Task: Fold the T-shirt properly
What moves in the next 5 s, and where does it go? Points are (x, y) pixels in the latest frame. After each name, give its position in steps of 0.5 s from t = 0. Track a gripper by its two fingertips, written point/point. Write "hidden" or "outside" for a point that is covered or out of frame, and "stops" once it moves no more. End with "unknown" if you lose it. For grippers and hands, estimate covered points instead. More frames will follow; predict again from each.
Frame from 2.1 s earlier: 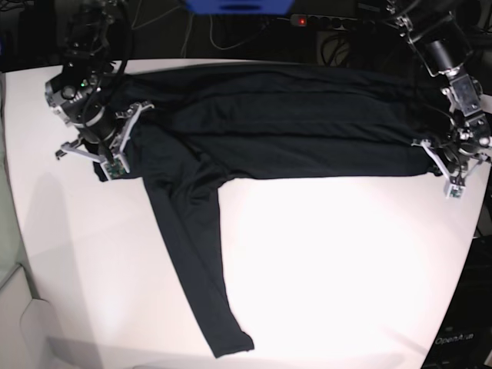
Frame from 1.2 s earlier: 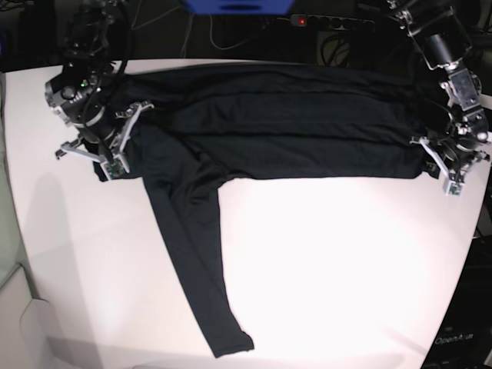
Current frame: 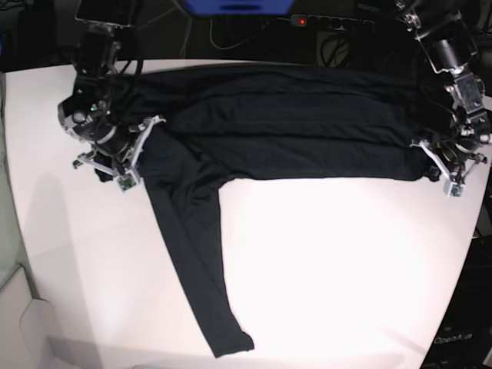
black long-sleeved T-shirt: (253, 149) (255, 151) (252, 159) (248, 169) (246, 173) stops
robot's left gripper: (426, 162)/(424, 161) (423, 165)/(421, 165) (417, 177)/(415, 177) (412, 186)/(411, 186) (411, 189)/(409, 189) (430, 181)/(417, 178) (443, 176)/(429, 174) (432, 184)/(419, 182) (431, 203)/(418, 201) (449, 222)/(435, 220) (467, 188)/(454, 187)
robot's right gripper: (142, 162)/(141, 163) (150, 163)/(149, 163) (130, 179)/(128, 179) (120, 183)/(119, 183) (112, 178)/(111, 179) (112, 177)/(111, 177) (113, 177)/(111, 177) (113, 175)/(112, 176) (113, 175)/(112, 176) (113, 174)/(112, 175) (100, 183)/(97, 185)

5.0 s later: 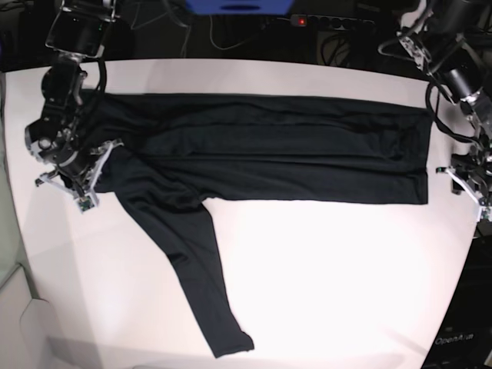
robot's left gripper: (467, 188)/(454, 187) (470, 166)/(452, 165) (471, 154)/(452, 153) (471, 155)/(452, 154) (471, 155)/(453, 154) (473, 154)/(455, 153) (475, 156)/(457, 155) stops
robot's right gripper: (100, 183)/(97, 185) (117, 210)/(99, 218) (133, 215)/(116, 222) (140, 211)/(125, 217) (133, 212)/(132, 212) (129, 215)/(127, 215) (146, 187)/(144, 188) (185, 168)/(183, 169) (181, 199)/(168, 207) (183, 214)/(163, 226) (171, 236)/(153, 244)

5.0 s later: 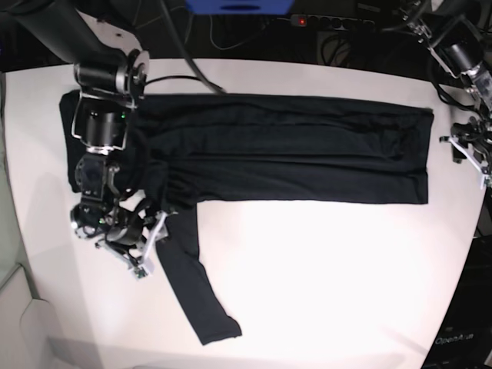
robot's left gripper: (473, 159)/(455, 158) (473, 159)/(455, 158) (473, 159)/(455, 158) (473, 157)/(455, 156) (473, 157)/(454, 156) (473, 156)/(455, 155) (474, 158)/(456, 156) (474, 158)/(456, 157) (474, 158)/(456, 157) (462, 224)/(443, 221) (304, 299)/(285, 284)
robot's right gripper: (171, 236)/(153, 244) (177, 246)/(159, 253) (174, 248)/(156, 255) (175, 238)/(158, 244) (168, 237)/(167, 237) (186, 241)/(184, 242) (236, 198)/(234, 199) (295, 163)/(294, 165) (295, 138)/(284, 152) (200, 178)/(183, 190) (110, 158)/(92, 164)

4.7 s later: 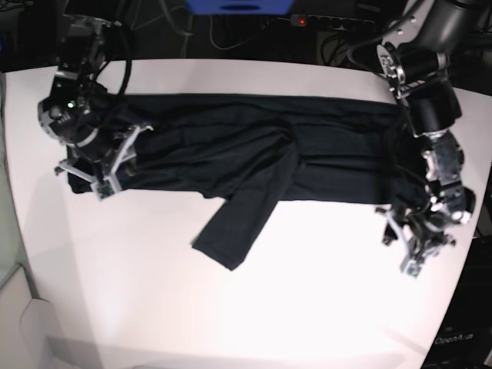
robot's left gripper: (404, 250)/(384, 242) (228, 278)/(213, 258) (223, 235)/(204, 215) (218, 247)/(196, 230) (215, 240)/(193, 224) (227, 239)/(204, 224) (221, 234)/(220, 234) (233, 246)/(232, 245) (293, 241)/(292, 241) (370, 200)/(369, 200) (409, 169)/(408, 168)
robot's right gripper: (136, 171)/(118, 179) (109, 159)/(91, 165) (109, 161)/(91, 167) (113, 158)/(95, 164) (112, 160)/(94, 165) (112, 160)/(94, 165) (114, 166)/(96, 171) (118, 167)/(100, 173) (131, 169)/(113, 176) (139, 169)/(121, 177) (139, 168)/(121, 176)

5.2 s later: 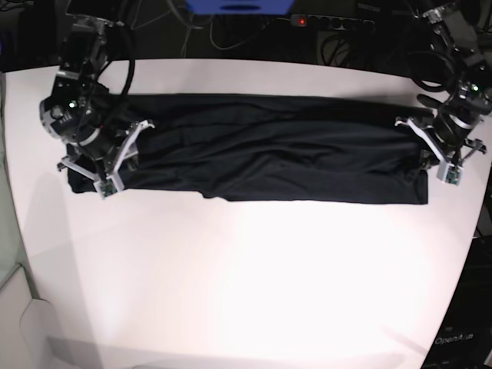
robot's left gripper: (421, 164)/(420, 164) (426, 156)/(417, 153) (452, 162)/(437, 161) (392, 168)/(378, 164) (402, 143)/(400, 143) (434, 156)/(432, 156) (417, 150)/(414, 150) (422, 154)/(419, 154) (432, 158)/(429, 158) (441, 175)/(438, 175) (457, 181)/(450, 180)
robot's right gripper: (139, 167)/(121, 175) (139, 166)/(121, 174) (139, 167)/(121, 174) (141, 164)/(123, 171) (140, 165)/(123, 173) (144, 168)/(126, 176) (129, 175)/(112, 184) (109, 170)/(92, 175) (109, 174)/(92, 179) (102, 176)/(85, 182) (86, 177)/(69, 183)

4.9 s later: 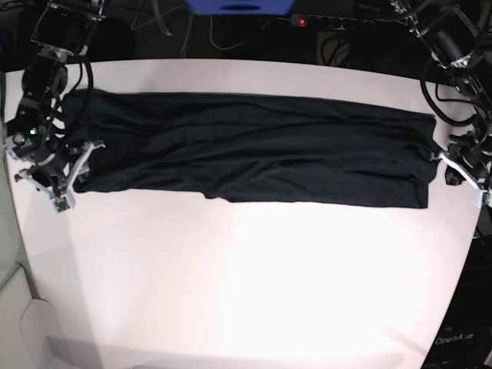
robot's left gripper: (450, 180)/(447, 180) (476, 186)/(448, 185) (477, 158)/(449, 158) (489, 171)/(462, 171) (476, 186)/(448, 184) (469, 177)/(443, 175) (442, 166)/(415, 166) (432, 167)/(406, 168) (428, 171)/(404, 174) (415, 170)/(405, 171) (407, 170)/(405, 171)
robot's right gripper: (88, 178)/(71, 184) (84, 174)/(61, 183) (78, 176)/(55, 185) (65, 165)/(43, 169) (64, 162)/(42, 163) (71, 164)/(49, 167) stops

